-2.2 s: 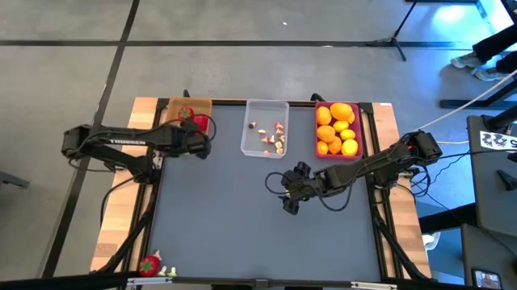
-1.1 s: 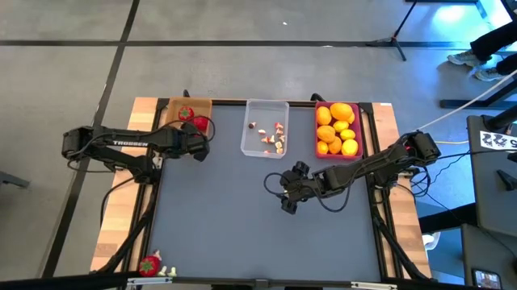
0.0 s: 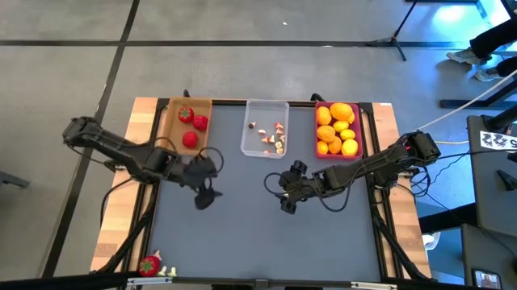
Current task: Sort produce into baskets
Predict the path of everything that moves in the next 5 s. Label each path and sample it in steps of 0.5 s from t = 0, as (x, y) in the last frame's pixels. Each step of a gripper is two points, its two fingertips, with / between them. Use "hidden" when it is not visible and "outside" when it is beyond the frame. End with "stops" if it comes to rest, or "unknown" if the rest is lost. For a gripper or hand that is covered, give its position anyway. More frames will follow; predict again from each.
robot's left gripper: (218, 177)/(222, 194) (209, 206)/(211, 224) (175, 229)/(183, 244) (158, 236)/(172, 249) (156, 245)/(169, 259) (152, 248)/(163, 261) (156, 250)/(160, 256) (159, 251)/(159, 252) (166, 243)/(166, 243) (195, 214)/(195, 214) (217, 178)/(217, 178)

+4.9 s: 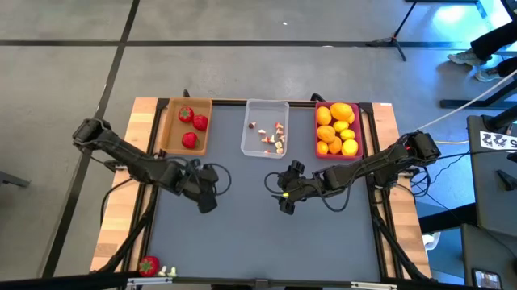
robot's left gripper: (214, 186)/(214, 186) (228, 152)/(228, 152) (241, 135)/(241, 135) (246, 134)/(250, 137) (238, 145)/(244, 156) (238, 176)/(238, 195) (217, 206)/(217, 224) (190, 235)/(195, 250) (168, 259)/(183, 269) (169, 266)/(180, 274) (170, 269)/(178, 275)

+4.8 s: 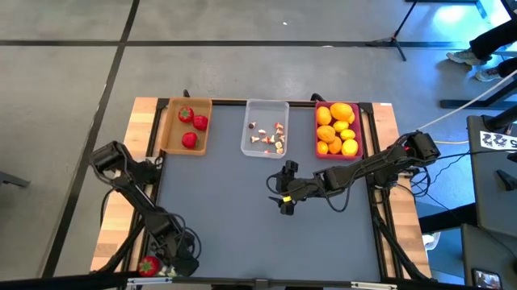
green-capped toy mushroom: (172, 272) (170, 272) (168, 271) hidden (215, 207) (233, 171) hidden hidden (263, 128) stops
robot's left gripper: (169, 267)/(179, 274) (171, 268)/(176, 273) (173, 267)/(173, 268) (195, 245)/(195, 246) (220, 203)/(220, 203) (238, 162)/(239, 162) (255, 136)/(256, 137) (254, 134)/(259, 145) (252, 156)/(254, 175) (224, 193)/(225, 211) (201, 210)/(205, 226)

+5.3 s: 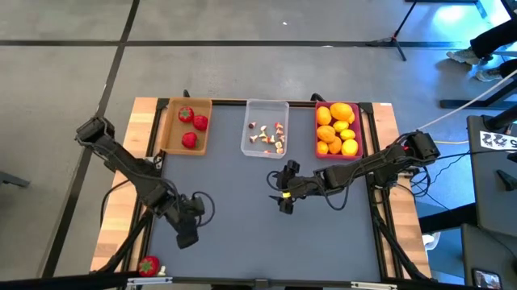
red tomato with green stem: (149, 266) (149, 266) (149, 266) (149, 266) (148, 266) (148, 266) (148, 267) (166, 242) (186, 215) (197, 177) (191, 136)
robot's left gripper: (192, 221)/(196, 237) (162, 243)/(170, 258) (148, 254)/(156, 270) (145, 254)/(153, 270) (152, 255)/(159, 269) (144, 259)/(149, 275) (146, 259)/(149, 270) (156, 250)/(159, 260) (182, 218)/(186, 227) (196, 173)/(201, 181) (187, 136)/(195, 142)

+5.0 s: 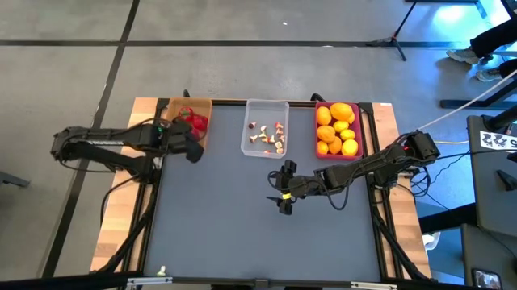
red tomato with green stem: (191, 134) hidden hidden hidden (178, 133) stops
robot's left gripper: (186, 135)/(194, 141) (174, 132)/(182, 137) (163, 139)/(176, 147) (196, 144)/(205, 154) (213, 169)/(217, 181) (211, 193)/(215, 205) (189, 235)/(195, 246) (162, 257)/(172, 265) (158, 265)/(169, 273) (157, 269)/(166, 276) (163, 268)/(165, 271)

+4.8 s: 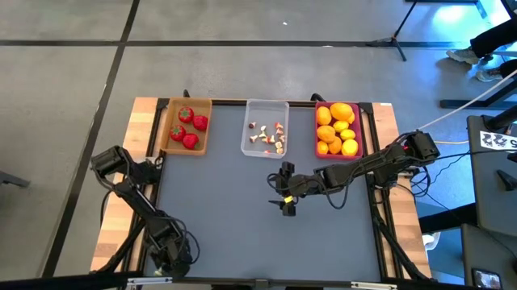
pale toy mushroom: (160, 271) (168, 264) hidden hidden hidden (253, 126) (258, 134) (264, 142) (267, 147) stops
robot's left gripper: (159, 268)/(164, 273) (171, 264)/(171, 265) (198, 227)/(199, 228) (222, 184)/(223, 185) (240, 145)/(241, 147) (253, 126)/(254, 128) (249, 126)/(254, 133) (239, 138)/(239, 138) (226, 145)/(226, 145) (215, 148)/(215, 148) (208, 150)/(208, 150)
robot's right gripper: (269, 201)/(269, 181) (269, 201)/(269, 181) (269, 200)/(271, 181) (269, 199)/(271, 181) (269, 198)/(272, 179) (271, 198)/(274, 180) (271, 198)/(274, 180) (283, 180)/(283, 178) (299, 161)/(299, 159) (314, 153)/(314, 152) (326, 152)/(326, 150)

